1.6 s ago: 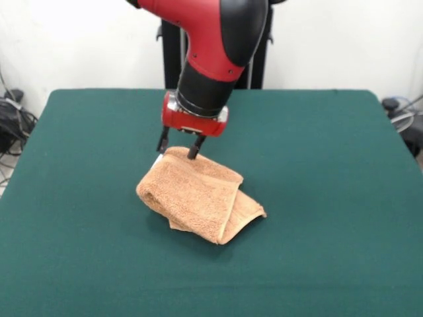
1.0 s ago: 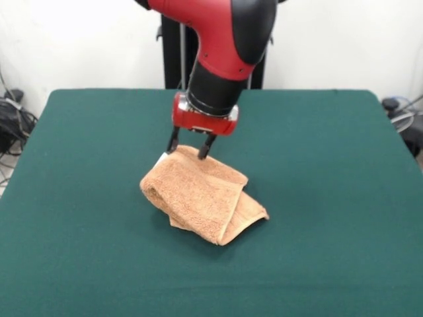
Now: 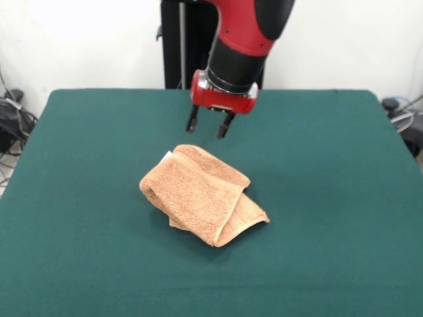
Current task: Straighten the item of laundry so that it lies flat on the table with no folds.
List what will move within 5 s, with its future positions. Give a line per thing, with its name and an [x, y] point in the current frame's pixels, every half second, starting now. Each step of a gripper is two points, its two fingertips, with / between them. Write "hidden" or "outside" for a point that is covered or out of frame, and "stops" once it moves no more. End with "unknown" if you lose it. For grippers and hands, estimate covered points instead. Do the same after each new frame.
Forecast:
orange towel: [201, 196] [201, 196] [201, 196] [201, 196] [201, 196] [200, 197] [199, 197] [195, 196] [191, 198] [191, 203] [192, 208]
gripper: [218, 137]/[196, 134] [216, 138]/[194, 135] [216, 140]/[195, 137] [215, 147]/[195, 145] [213, 156]/[194, 153] [212, 156]/[193, 153] [210, 157]/[191, 154] [201, 157]/[183, 153] [182, 158]/[163, 153] [179, 165]/[160, 159] [183, 165]/[163, 159]

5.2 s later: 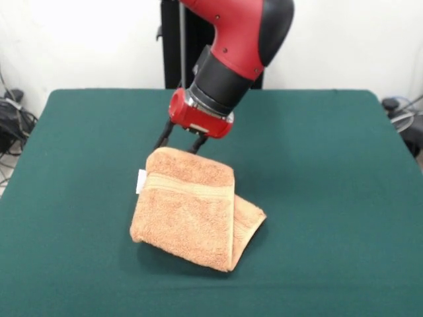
orange towel: [192, 209] [190, 207] [190, 208] [191, 210] [194, 211] [196, 210] [196, 211] [197, 211] [204, 214] [221, 202] [242, 176]
gripper: [183, 162]/[163, 155] [176, 149]/[154, 142] [175, 147]/[152, 139] [182, 155]/[159, 148] [185, 181]/[165, 177] [175, 179]/[175, 179] [176, 179]/[176, 179] [176, 179]/[176, 179] [184, 178]/[184, 178] [216, 155]/[216, 155] [236, 122]/[236, 122]

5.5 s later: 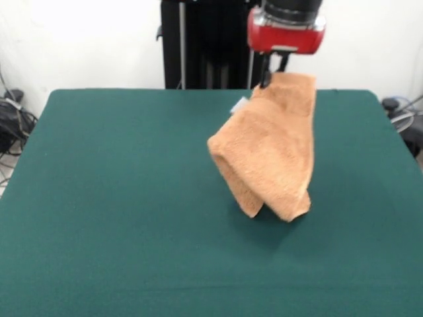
orange towel: [268, 147] [319, 125] [315, 133] [285, 145] [278, 153] [285, 153] [290, 152] [284, 156] [276, 169] [274, 174] [275, 174]
gripper: [274, 89]/[274, 89] [314, 67]/[314, 67] [310, 78]/[310, 78] [287, 96]/[287, 96] [279, 107]/[279, 107] [296, 108]/[296, 108] [314, 102]/[314, 102] [295, 111]/[295, 111] [276, 139]/[276, 139] [276, 146]/[276, 146] [278, 146]/[278, 146]

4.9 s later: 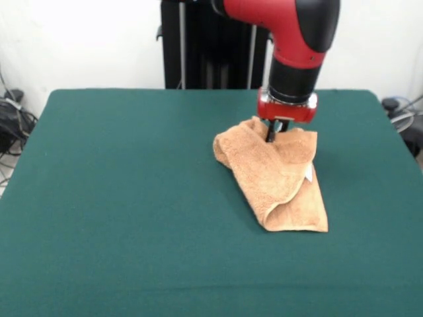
orange towel: [274, 174] [280, 173] [302, 156] [317, 139] [315, 135] [328, 124] [347, 105] [363, 86] [365, 75] [362, 72] [364, 58]
gripper: [277, 146]/[277, 146] [297, 138]/[297, 138] [339, 107]/[339, 107] [356, 82]/[356, 82] [348, 77]/[348, 77] [355, 57]/[355, 57] [368, 26]/[368, 26] outside outside outside outside

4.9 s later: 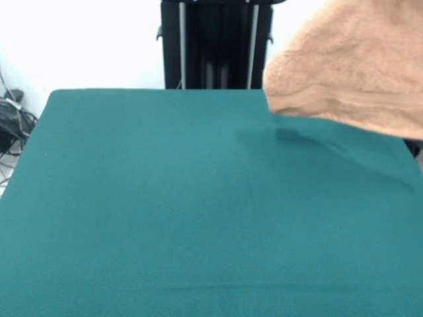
orange towel: [363, 59] [368, 52] [365, 58] [361, 84] [362, 77] [365, 76] [364, 71] [364, 75] [359, 87] [353, 103] [340, 109]
gripper: outside outside outside outside outside outside outside outside outside [365, 17]/[365, 17] [346, 33]/[346, 33]

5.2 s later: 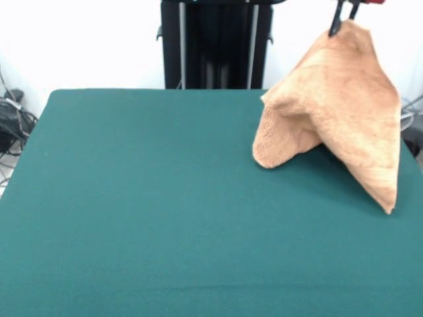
orange towel: [335, 112] [324, 125] [313, 139] [301, 147] [291, 154] [289, 154] [289, 154] [289, 154] [287, 153] [282, 147] [279, 142]
gripper: [341, 39]/[341, 39] [335, 57]/[335, 57] [330, 85]/[330, 85] [304, 105]/[304, 105] [273, 127]/[273, 127] [265, 136]/[265, 136] [264, 138]/[264, 138] [264, 137]/[264, 137] [262, 131]/[262, 131] [256, 107]/[256, 107] [260, 91]/[260, 91]

